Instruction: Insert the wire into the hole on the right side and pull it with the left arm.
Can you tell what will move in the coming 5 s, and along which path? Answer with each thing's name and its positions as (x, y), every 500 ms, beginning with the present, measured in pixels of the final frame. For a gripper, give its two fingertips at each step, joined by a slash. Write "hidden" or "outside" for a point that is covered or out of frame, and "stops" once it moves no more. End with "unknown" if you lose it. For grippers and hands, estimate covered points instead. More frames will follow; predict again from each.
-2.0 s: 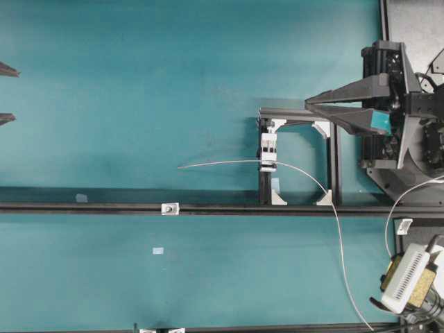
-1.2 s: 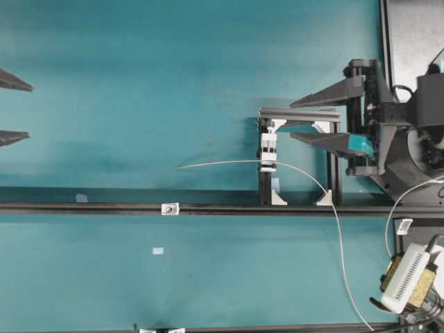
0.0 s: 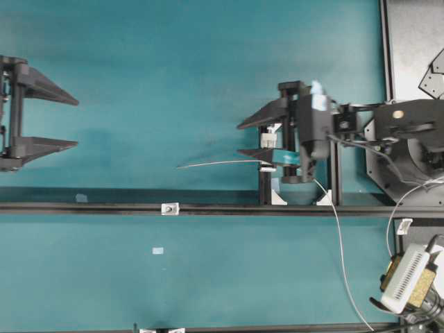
thin white wire: (321, 187) (321, 187) (321, 187) (321, 187) (321, 187) (321, 187) (320, 186) (318, 186) (311, 190) (304, 199) (306, 205)
robot's left gripper: (78, 104)/(77, 147) (97, 108)/(96, 150) (100, 111)/(101, 151) (101, 111)/(101, 151) (102, 111)/(103, 151) (103, 111)/(103, 151) (103, 111)/(103, 151) (104, 110)/(104, 150) (107, 110)/(107, 150) (109, 112)/(108, 153) (123, 137)/(119, 178)
robot's right gripper: (243, 155)/(244, 125) (226, 161)/(227, 133) (213, 172)/(213, 144) (202, 173)/(203, 146) (200, 170)/(202, 143) (201, 159)/(202, 155) (201, 157)/(201, 155) (206, 150)/(206, 148) (214, 142)/(214, 140) (219, 144)/(219, 142) (232, 163)/(232, 161)

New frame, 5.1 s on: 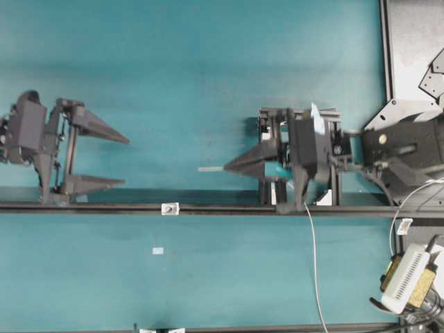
thin white wire: (306, 206) (299, 219) (294, 227) (293, 228) (292, 229) (292, 229) (291, 230) (289, 232) (283, 232) (273, 232) (263, 235)
robot's left gripper: (128, 142)/(123, 183) (138, 166)/(131, 206) (146, 183)/(138, 222) (150, 187)/(141, 226) (150, 187)/(141, 226) (151, 186)/(142, 226) stops
robot's right gripper: (231, 170)/(231, 168) (226, 198)/(226, 196) (221, 207)/(221, 205) (215, 209)/(215, 207) (215, 209)/(216, 207) (215, 210)/(215, 208) (214, 210)/(214, 208) (211, 212)/(211, 210) (208, 214)/(208, 212) (197, 209)/(197, 207) (187, 211)/(188, 209)

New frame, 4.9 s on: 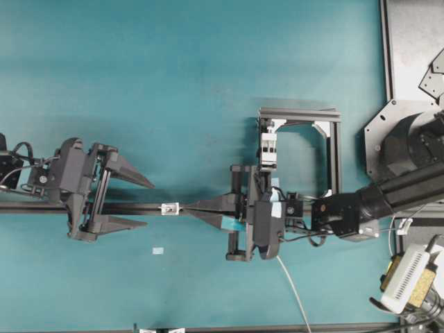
thin white wire: (264, 235) (259, 237) (259, 237) (259, 237) (259, 237) (258, 236) (251, 237) (231, 236) (218, 231) (210, 226) (210, 228)
robot's left gripper: (153, 188)/(145, 226) (153, 188)/(145, 226) (160, 190)/(152, 229) (159, 205)/(157, 215) (157, 208)/(157, 208) (157, 208)/(157, 208) (154, 207)/(154, 207) (117, 204)/(117, 204) (81, 198)/(81, 198) (58, 191)/(58, 191) (65, 189)/(62, 199)
robot's right gripper: (189, 210)/(189, 209) (184, 211)/(185, 210) (185, 212)/(185, 210) (185, 212)/(185, 210) (184, 211)/(185, 210) (185, 211)/(185, 210) (191, 222)/(193, 191) (195, 223)/(197, 192) stops

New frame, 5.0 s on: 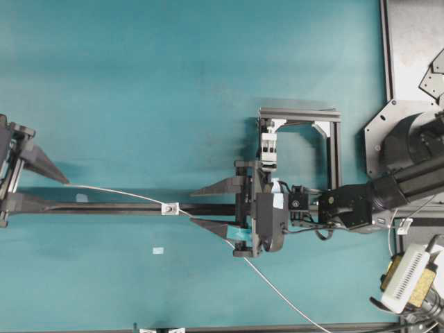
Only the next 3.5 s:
robot's left gripper: (65, 188)/(62, 200) (68, 159)/(59, 205) (69, 140)/(62, 187) (69, 124)/(63, 173) stops
robot's right gripper: (195, 224)/(197, 192) (195, 223)/(197, 192) (201, 204)/(204, 172) (206, 191)/(210, 160) stops

